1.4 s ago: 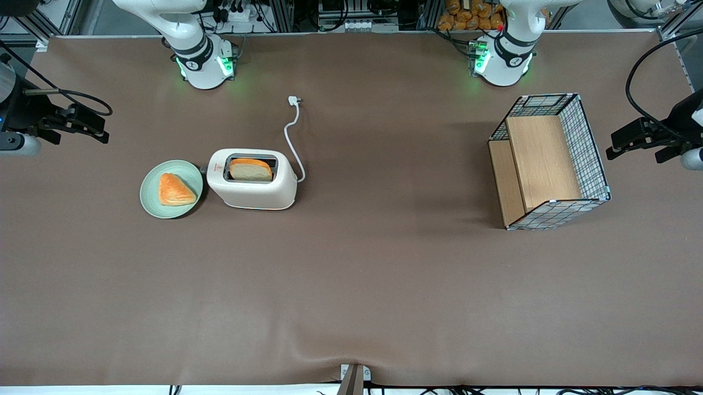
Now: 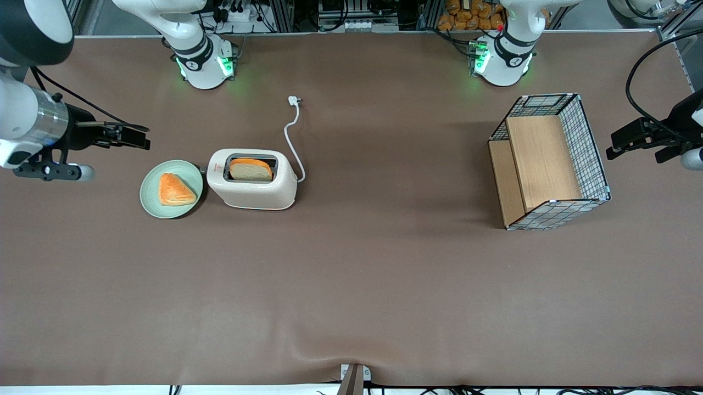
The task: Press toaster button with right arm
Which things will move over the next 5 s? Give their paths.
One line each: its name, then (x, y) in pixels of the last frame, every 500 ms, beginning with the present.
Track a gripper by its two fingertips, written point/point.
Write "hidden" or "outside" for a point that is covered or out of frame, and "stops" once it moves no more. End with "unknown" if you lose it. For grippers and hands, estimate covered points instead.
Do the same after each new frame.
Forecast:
left gripper: (149, 147)/(149, 143) (155, 145)/(155, 142) (163, 135)/(163, 133) (170, 139)/(170, 136) (185, 152)/(185, 149) (195, 162)/(195, 159) (202, 168)/(202, 165) (204, 171)/(204, 167) (204, 177)/(204, 173) stops

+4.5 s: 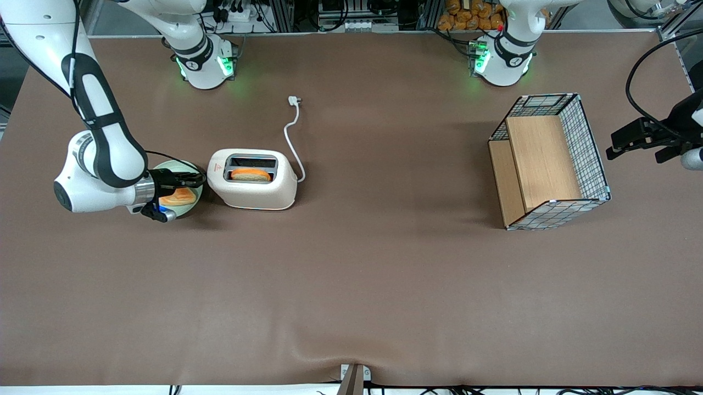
left gripper: (205, 180)/(205, 177) (205, 180)/(205, 177) (205, 180)/(205, 177) (205, 178)/(205, 175) (178, 173)/(178, 169) (138, 166)/(139, 161) (123, 153)/(124, 147) (98, 153)/(100, 147) (80, 148)/(82, 142) (72, 135)/(74, 129) (67, 131)/(70, 125)

